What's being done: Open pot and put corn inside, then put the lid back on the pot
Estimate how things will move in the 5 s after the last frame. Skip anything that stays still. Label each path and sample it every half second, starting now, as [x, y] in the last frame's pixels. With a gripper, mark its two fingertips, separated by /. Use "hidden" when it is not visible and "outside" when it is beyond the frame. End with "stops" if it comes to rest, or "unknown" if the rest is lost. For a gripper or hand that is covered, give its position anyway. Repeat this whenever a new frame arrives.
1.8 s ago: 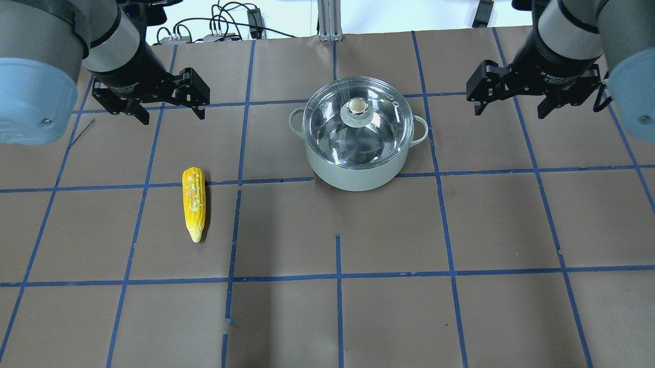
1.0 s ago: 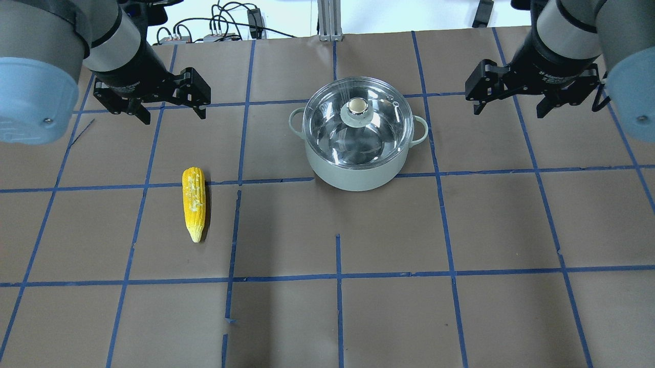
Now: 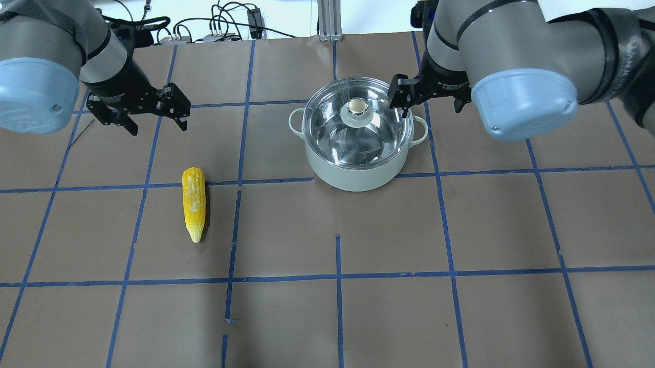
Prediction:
yellow corn cob: [194, 203] [194, 203] [194, 203] [194, 203] [194, 203] [194, 203] [189, 187] [184, 170] [193, 144] [204, 129] [205, 129]
robot's left gripper: [140, 131]/[185, 126] [144, 167]/[184, 160] [159, 189]/[196, 180] [166, 191]/[202, 182] [170, 198]/[206, 189] [179, 200]/[204, 194] [184, 187]/[193, 185] [179, 163]/[187, 161] [190, 129]/[199, 127] [198, 118]/[207, 116] [197, 117]/[207, 116]
robot's right gripper: [407, 114]/[456, 110] [404, 127]/[455, 122] [395, 105]/[443, 100] [373, 112]/[417, 105] [352, 121]/[394, 110] [343, 116]/[384, 106] [338, 109]/[377, 99] [342, 116]/[376, 107] [345, 117]/[373, 109] stops

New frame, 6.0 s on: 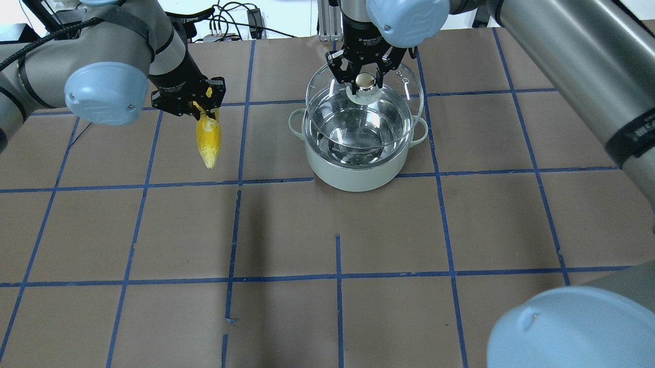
yellow corn cob: [208, 129] [239, 115] [306, 107] [361, 110] [361, 127] stops
glass pot lid with knob: [365, 100] [414, 72] [440, 68] [458, 67] [458, 68] [454, 68] [427, 68] [393, 77] [365, 90] [357, 104] [358, 110]
robot's left gripper: [202, 119]/[211, 117] [228, 106]/[237, 102] [295, 91]/[303, 85] [348, 100]/[356, 92] [337, 111]/[365, 85] [285, 94]/[324, 84] [227, 78]/[270, 75] [171, 82]/[219, 81] [141, 91]/[193, 90] [150, 110]/[201, 109] [151, 116]/[201, 115]
robot's right gripper: [356, 92]/[379, 86] [403, 60]/[428, 56] [443, 51]/[471, 48] [449, 53]/[478, 50] [449, 53]/[477, 50] [445, 54]/[473, 50] [421, 54]/[448, 52] [381, 64]/[406, 62] [350, 80]/[373, 78] [346, 96]/[369, 94] [347, 102]/[369, 99]

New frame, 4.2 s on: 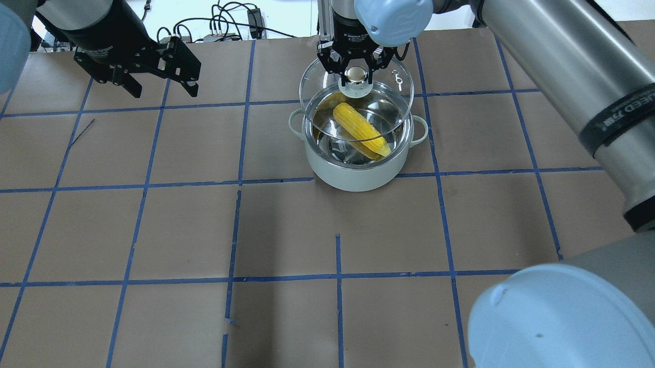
glass pot lid with knob: [357, 94] [357, 107] [358, 112] [357, 115] [357, 118] [356, 120] stops
robot's left gripper: [142, 94]/[194, 92] [151, 115]/[201, 114] [151, 116]/[201, 115] [151, 116]/[201, 114] [151, 114]/[201, 112] stops
robot's right gripper: [346, 84]/[369, 82] [346, 99]/[369, 97] [347, 103]/[370, 101] [349, 108]/[371, 106] [345, 111]/[367, 108] [345, 112]/[367, 110] [346, 112]/[368, 109] [346, 111]/[369, 109] [349, 117]/[371, 114] [348, 114]/[373, 110] [346, 111]/[374, 108]

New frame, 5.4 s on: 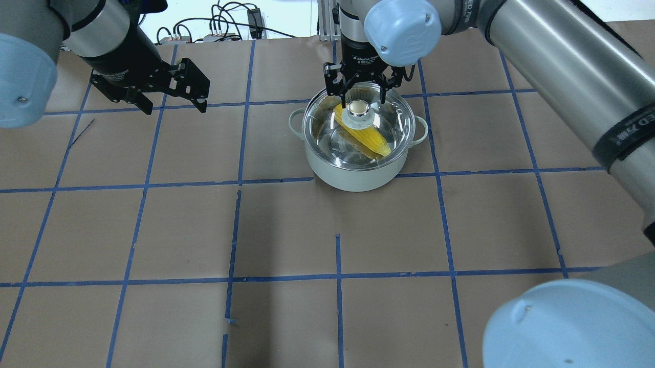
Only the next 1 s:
robot's right gripper: [346, 106]/[381, 102] [389, 67]/[436, 64] [425, 77]/[479, 73]

